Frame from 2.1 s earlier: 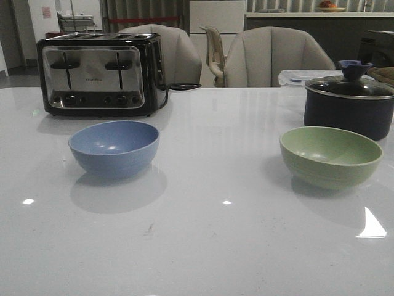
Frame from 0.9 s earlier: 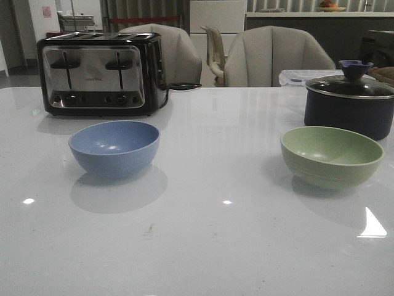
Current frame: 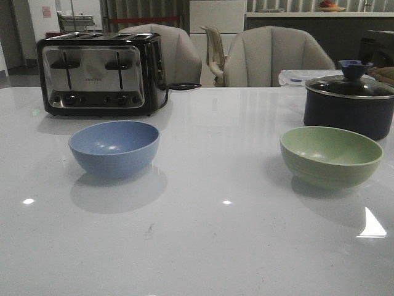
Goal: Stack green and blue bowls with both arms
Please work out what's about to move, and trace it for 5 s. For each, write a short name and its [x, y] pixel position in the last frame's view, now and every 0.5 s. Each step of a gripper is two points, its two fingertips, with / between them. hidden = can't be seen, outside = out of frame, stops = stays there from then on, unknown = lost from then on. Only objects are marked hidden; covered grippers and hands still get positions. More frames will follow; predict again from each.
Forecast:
green bowl: [331, 158] [331, 158] [331, 158] [332, 157] [334, 156] [310, 131] [242, 162] [239, 169] stops
robot's right gripper: outside outside outside [361, 148]/outside [364, 169]/[381, 170] [347, 135]/[361, 136] [268, 164]/[280, 164] [257, 163]/[283, 162] [321, 100]/[353, 97] outside outside

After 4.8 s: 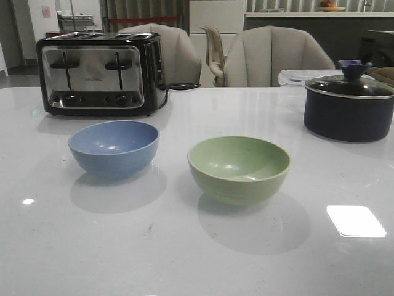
blue bowl: [114, 149] [114, 149] [114, 149] [114, 149] [114, 144] [164, 95] [213, 128] [234, 150] stops
robot's left gripper: outside outside/[34, 91] [71, 132]/[99, 137] [86, 149]/[109, 154] [90, 143]/[97, 145] [130, 81]/[138, 80] [199, 123]/[207, 124] [194, 137]/[224, 137] [163, 39]/[198, 36] [18, 34]/[55, 35] outside

